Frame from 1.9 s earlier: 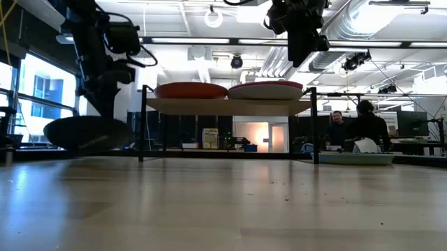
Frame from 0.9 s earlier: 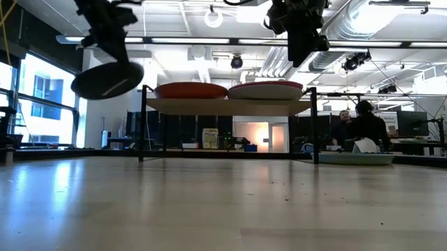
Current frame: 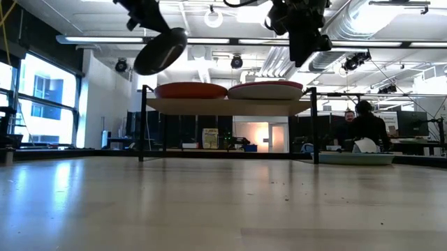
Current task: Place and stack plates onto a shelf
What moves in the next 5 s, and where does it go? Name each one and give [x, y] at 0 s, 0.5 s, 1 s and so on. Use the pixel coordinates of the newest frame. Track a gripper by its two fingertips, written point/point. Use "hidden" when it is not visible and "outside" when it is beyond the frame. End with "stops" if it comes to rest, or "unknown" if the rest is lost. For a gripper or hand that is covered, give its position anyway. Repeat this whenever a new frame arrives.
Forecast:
black plate: [161, 52] [179, 61] [195, 70] [191, 74] [190, 78] [191, 87] stops
robot's left gripper: [171, 33]/[171, 33] [191, 42]/[191, 42] [202, 55]/[202, 55] [195, 65]/[195, 65] [194, 66]/[195, 65] [193, 63]/[195, 62] [187, 47]/[189, 45] [181, 44]/[183, 42] [182, 44]/[185, 41] stops
robot's right gripper: [293, 62]/[297, 66] [314, 63]/[319, 67] [317, 64]/[321, 67] [317, 64]/[321, 67] [317, 64]/[321, 67] [315, 67]/[320, 70] [325, 75]/[329, 77] [356, 92]/[357, 94] [380, 109]/[379, 111] [375, 130]/[370, 131] [366, 136]/[360, 136]

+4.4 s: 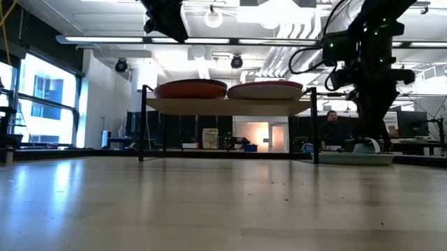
pale green plate: [352, 158] [352, 158] [352, 158] [352, 158] [352, 158] [352, 158] [355, 158] [364, 159] [368, 154] [367, 141] [360, 120]
robot's right gripper: [373, 128]/[369, 128] [368, 134]/[362, 135] [371, 148]/[365, 148] [361, 153]/[356, 152] [360, 155]/[355, 154] [372, 155]/[367, 155] [378, 160]/[373, 160] [385, 166]/[382, 165] [385, 154]/[385, 154] [374, 129]/[374, 129] [365, 106]/[365, 106]

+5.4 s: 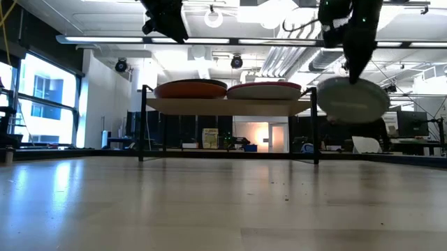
pale green plate: [353, 100] [329, 62] [296, 53] [263, 44] [239, 50] [220, 58] [212, 56] [210, 55] [210, 55] [209, 55] [206, 55]
robot's left gripper: [183, 43]/[187, 40] [183, 44]/[187, 41] [184, 43]/[187, 39] [185, 41]/[189, 37] [186, 40]/[189, 37] [185, 39]/[187, 35] [180, 41]/[181, 41] [182, 38]/[181, 40] [183, 37]/[181, 40] [182, 42]/[179, 45] [182, 49]/[180, 51]
robot's right gripper: [352, 84]/[352, 84] [329, 51]/[329, 51] [304, 42]/[304, 42] [274, 39]/[274, 39] [254, 48]/[254, 48] [243, 63]/[243, 63] [235, 63]/[235, 63] [235, 63]/[235, 63] stops

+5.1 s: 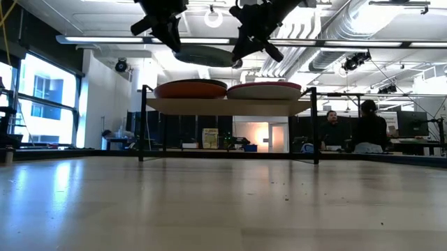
pale green plate: [205, 56] [202, 56] [198, 56] [194, 57] [190, 58] [195, 72] [192, 78] hidden hidden hidden hidden
robot's left gripper: [180, 50]/[179, 51] [177, 52]/[177, 52] [176, 52]/[176, 52] [173, 53]/[173, 53] [179, 57]/[179, 57] [184, 72]/[184, 72] [180, 74]/[180, 74] [180, 70]/[179, 70] [156, 44]/[156, 41] [95, 38]/[92, 31] [27, 64]/[19, 58]
robot's right gripper: [232, 59]/[232, 59] [230, 55]/[230, 55] [229, 54]/[227, 51] [238, 58]/[236, 54] [249, 43]/[247, 39] [260, 27]/[260, 23] [264, 32]/[263, 28] [264, 32]/[263, 28] [268, 36]/[266, 33] [268, 39]/[267, 37] [265, 32]/[265, 30]

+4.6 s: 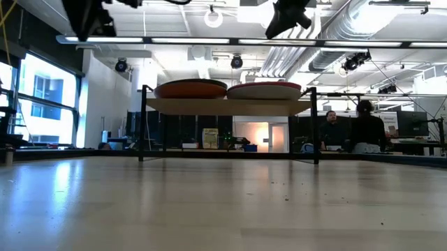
robot's left gripper: [84, 42]/[80, 36] [12, 70]/[3, 64] outside outside outside outside outside outside outside outside outside
robot's right gripper: [268, 38]/[267, 36] [267, 31]/[266, 29] [270, 22]/[269, 21] [271, 12]/[269, 13] stops

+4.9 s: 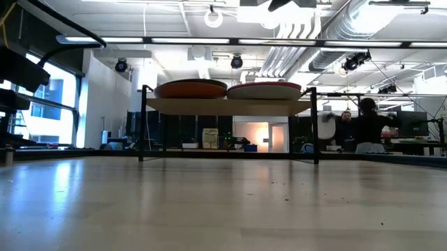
pink plate: hidden hidden [42, 50] [122, 29] [180, 40] [193, 56] [199, 63] [195, 65] [194, 75] [191, 78] [187, 81]
robot's left gripper: outside outside [41, 88]/[41, 88] [134, 49]/[134, 49] [150, 45]/[150, 45] [169, 64]/[169, 64] [168, 70]/[168, 70] [163, 76]/[163, 76] [165, 81]/[165, 81] [162, 82]/[166, 80] [164, 76]/[170, 73]
robot's right gripper: [270, 11]/[270, 12] [270, 11]/[270, 12] [271, 13]/[271, 14] [272, 27]/[272, 27] [274, 34]/[275, 34] [275, 38]/[276, 38] [276, 39]/[277, 39] [275, 39]/[276, 39] [276, 40]/[277, 39] stops

